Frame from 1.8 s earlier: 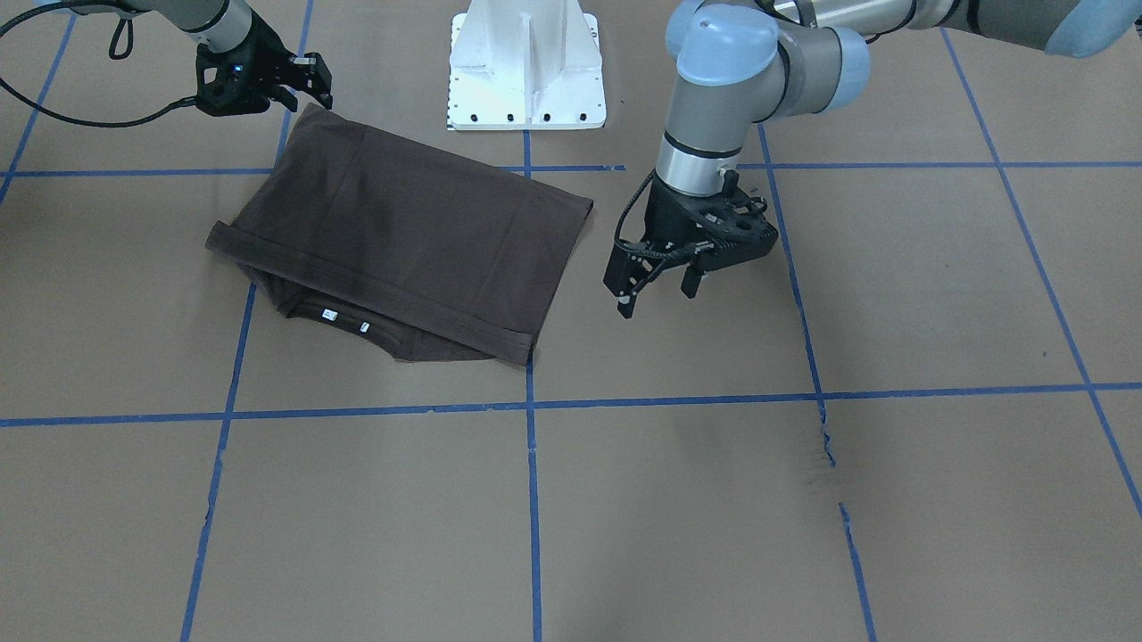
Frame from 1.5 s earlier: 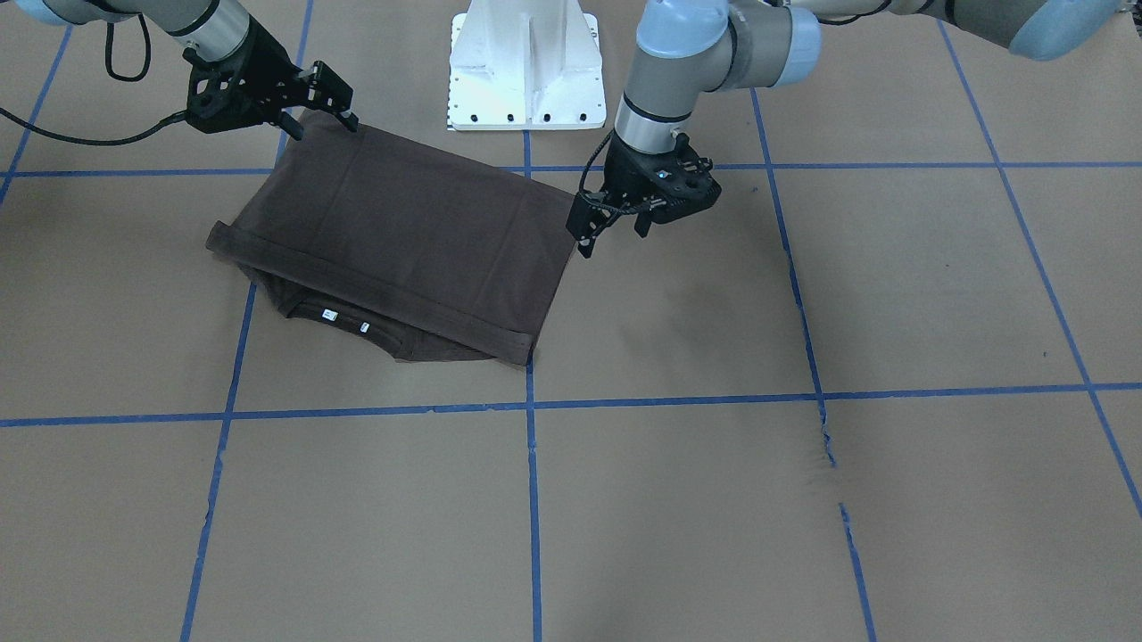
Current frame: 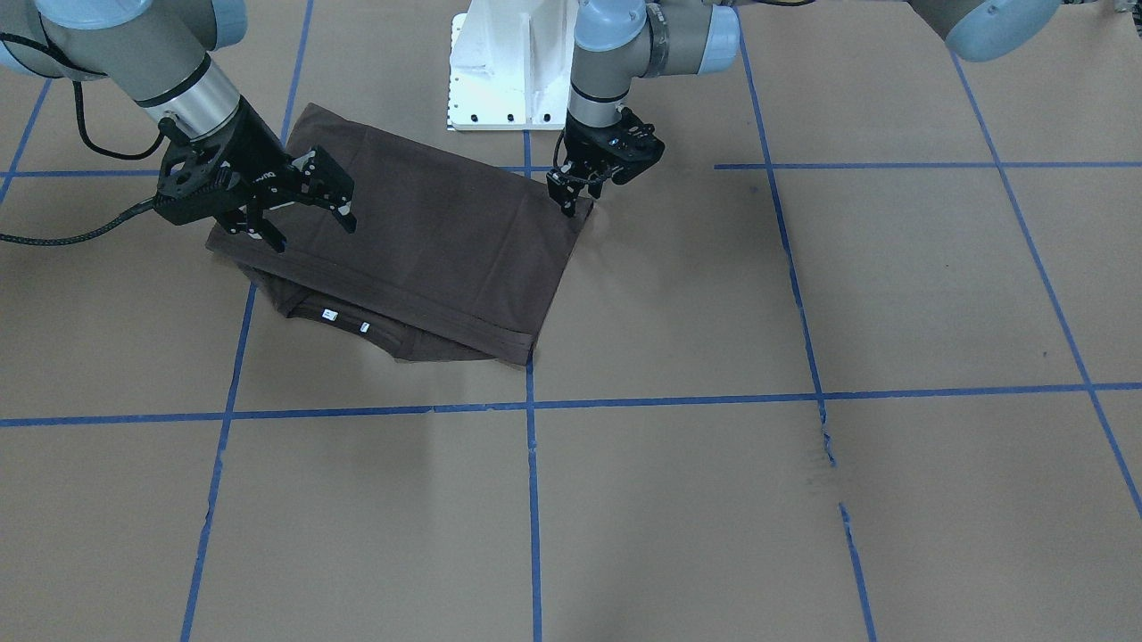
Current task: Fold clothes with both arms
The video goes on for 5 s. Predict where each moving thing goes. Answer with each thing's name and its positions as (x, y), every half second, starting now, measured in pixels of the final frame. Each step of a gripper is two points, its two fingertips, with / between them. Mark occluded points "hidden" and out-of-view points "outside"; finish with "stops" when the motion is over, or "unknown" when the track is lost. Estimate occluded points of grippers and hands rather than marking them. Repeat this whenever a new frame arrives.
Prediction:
dark brown T-shirt: (407, 239) (431, 253) (456, 267) (484, 290) (523, 339) (551, 375) (554, 381) stops
robot's left gripper: (593, 197)/(567, 215) (583, 213)/(582, 214) (603, 239)/(603, 239) (673, 340)/(672, 341) (676, 472)/(675, 473) (681, 530)/(679, 531) (723, 528)/(676, 545) (748, 394)/(679, 408) (764, 328)/(697, 336) (773, 316)/(707, 323) (769, 314)/(703, 321)
robot's right gripper: (352, 230)/(287, 248) (351, 231)/(287, 249) (351, 232)/(286, 250) (352, 229)/(287, 247) (353, 228)/(289, 246) (353, 230)/(288, 246) (361, 228)/(297, 242) (417, 228)/(351, 236) (464, 239)/(401, 241) (491, 240)/(432, 240) (498, 240)/(441, 238)

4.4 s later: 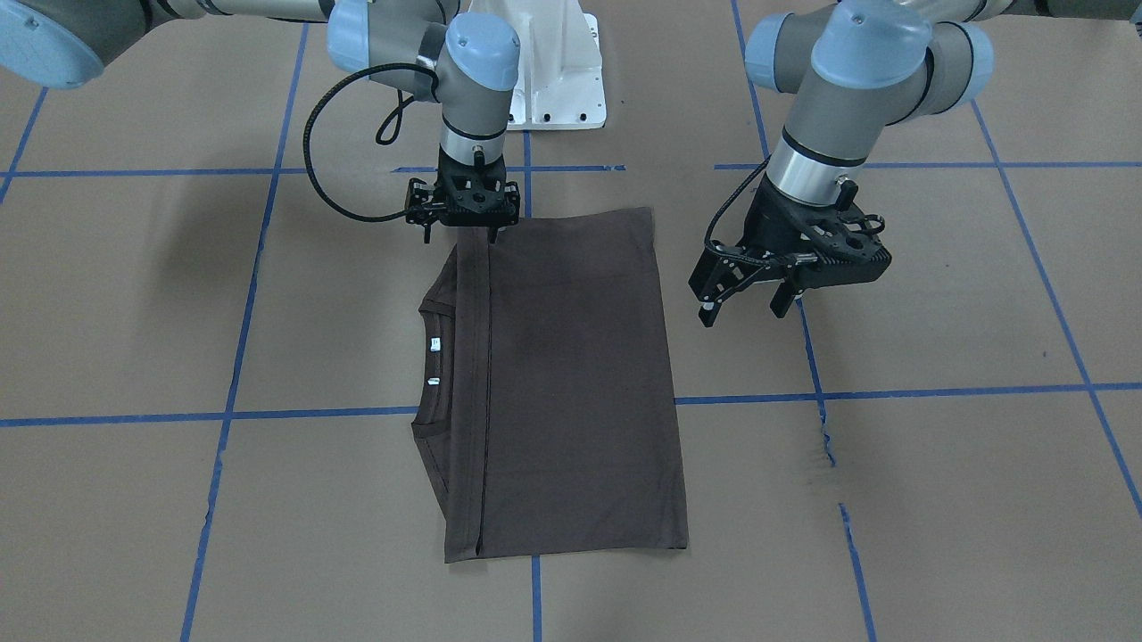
robot's right gripper: (487, 241)/(428, 241) (498, 239)/(441, 237) (494, 241)/(437, 239) (486, 242)/(429, 239) (478, 247)/(421, 243) (449, 254)/(390, 249) (396, 246)/(334, 242) (448, 257)/(383, 260) (485, 287)/(424, 291) (477, 291)/(417, 294) (471, 290)/(411, 292)

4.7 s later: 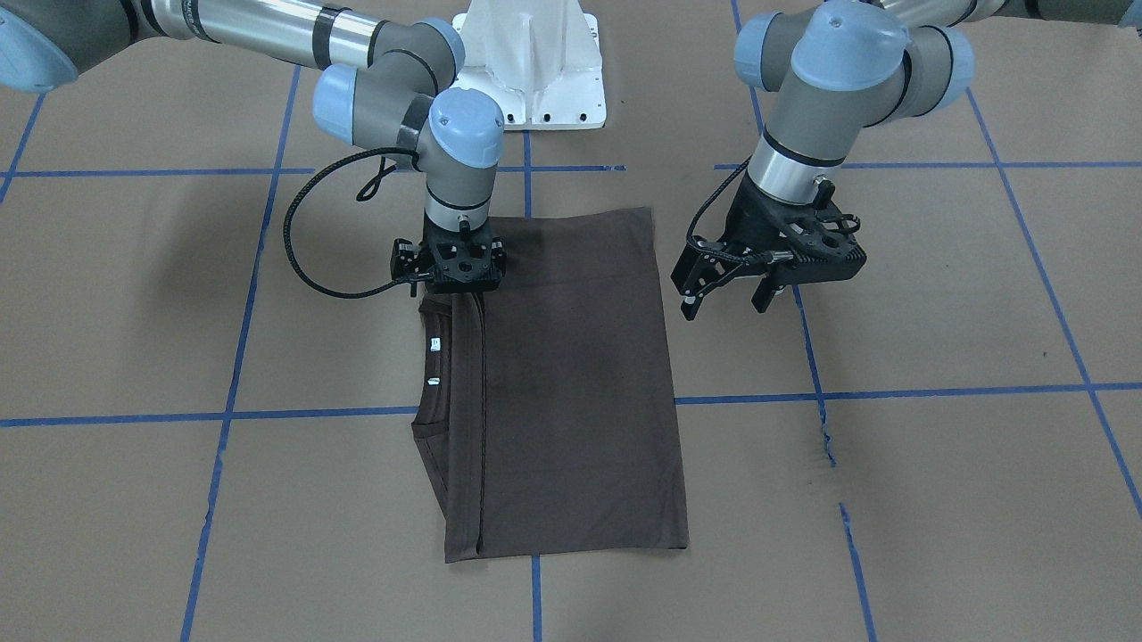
dark brown T-shirt: (555, 383) (555, 383) (548, 385) (539, 387) (531, 389) stops
robot's left gripper: (754, 311)/(689, 317) (752, 310)/(687, 315) (749, 308)/(683, 314) (744, 307)/(678, 312) (716, 286)/(655, 294) (652, 214)/(605, 230) (627, 190)/(584, 207) (625, 206)/(587, 222) (616, 213)/(592, 223) (608, 216)/(598, 220) (603, 213)/(601, 213)
robot's right gripper: (475, 291)/(415, 294) (468, 291)/(408, 293) (432, 306)/(370, 305) (379, 308)/(313, 310) (416, 275)/(347, 283) (448, 231)/(378, 242) (457, 225)/(389, 237) stops

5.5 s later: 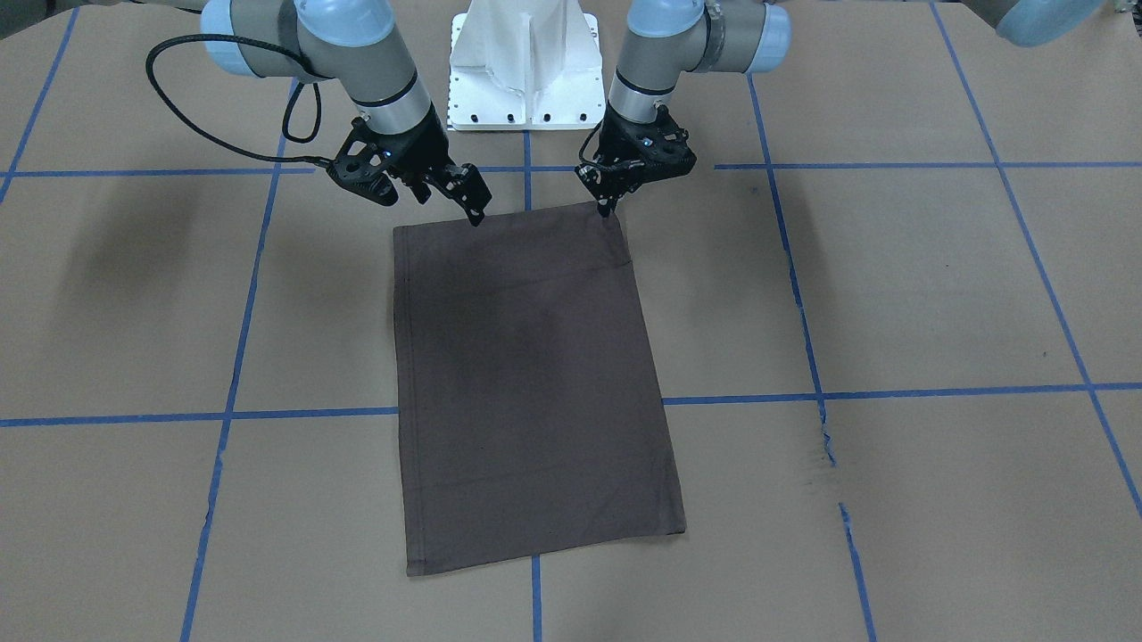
robot's right gripper: (476, 223)/(427, 203) (464, 255)/(424, 226) (457, 264)/(418, 233) (459, 255)/(420, 225) (460, 251)/(421, 221) (459, 249)/(421, 219) (455, 246)/(417, 216) (455, 247)/(416, 216) (456, 246)/(418, 216) (452, 245)/(426, 225) (445, 243)/(434, 234)

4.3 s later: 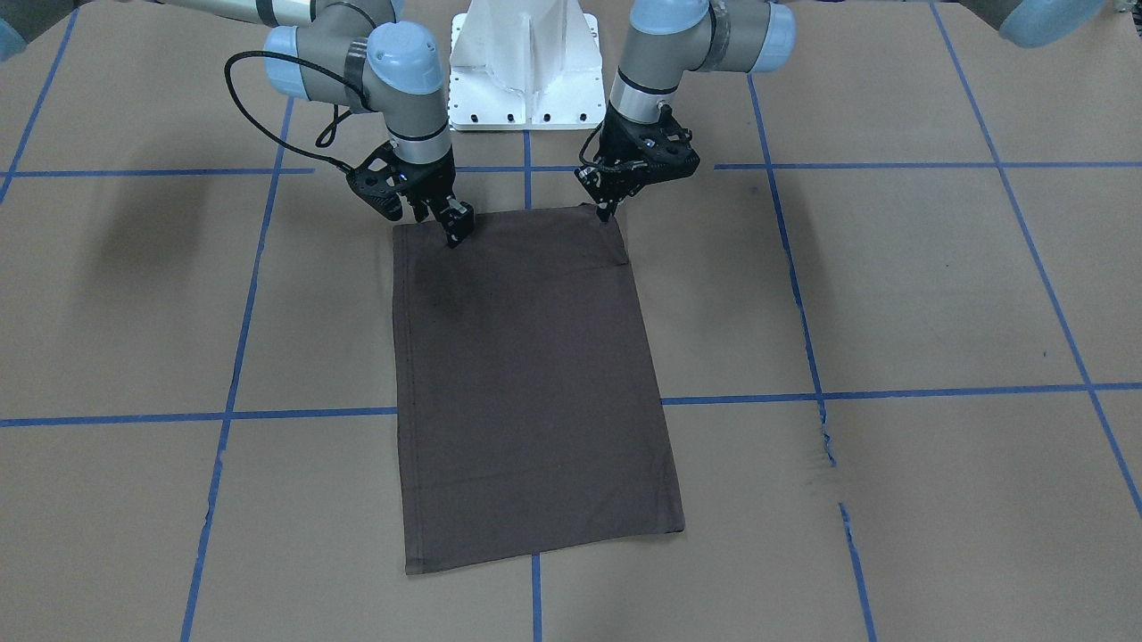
dark brown T-shirt: (530, 389) (530, 387) (530, 385) (530, 383) (533, 351) (536, 317) (538, 311) (541, 334) (544, 357) stops
robot's left gripper: (604, 219)/(603, 220) (604, 219)/(603, 220) (604, 219)/(602, 219) (604, 208)/(602, 208) (608, 159)/(606, 159) (604, 121)/(602, 121) (622, 182)/(621, 183) (647, 288)/(645, 289) (650, 313)/(649, 314) (722, 463)/(700, 472) (776, 462)/(714, 482)
robot's right gripper: (455, 245)/(422, 220) (448, 244)/(431, 230) (440, 240)/(439, 239) (448, 235)/(447, 234) (461, 175)/(459, 174) (460, 170)/(458, 169) (453, 236)/(452, 235) (462, 332)/(461, 331) (483, 362)/(481, 361) (472, 478)/(446, 453) (417, 520)/(363, 476)

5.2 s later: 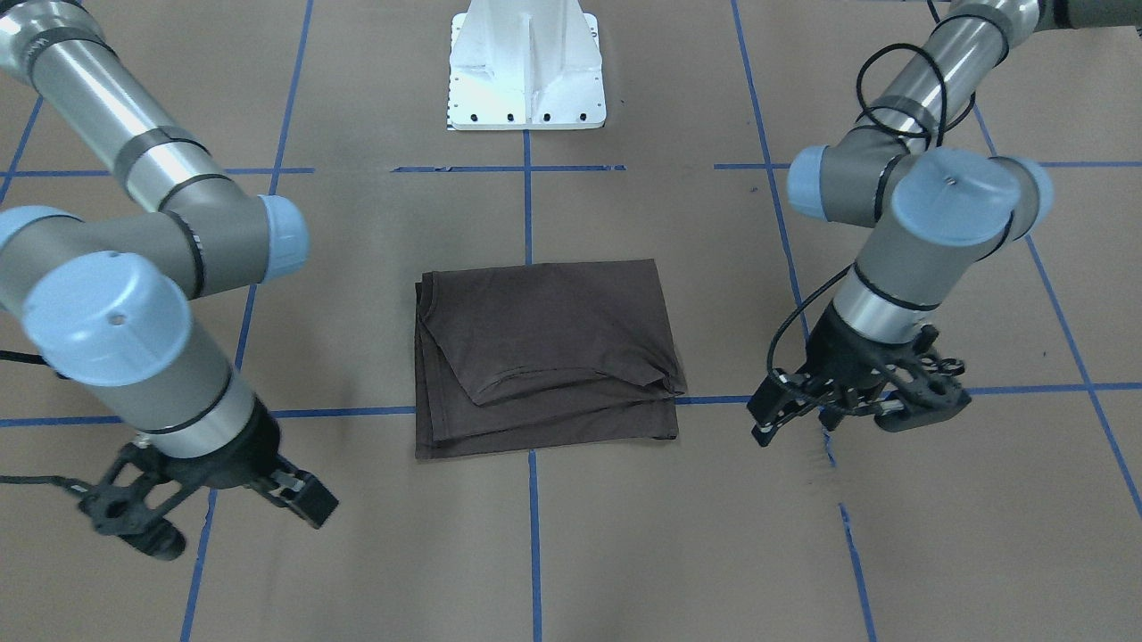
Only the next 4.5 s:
robot's left gripper: (820, 429)/(757, 443) (1089, 334)/(1002, 334) outside/(1125, 272) outside/(1115, 297) outside outside stops
robot's right gripper: (325, 518)/(262, 482) outside outside outside outside outside outside stops

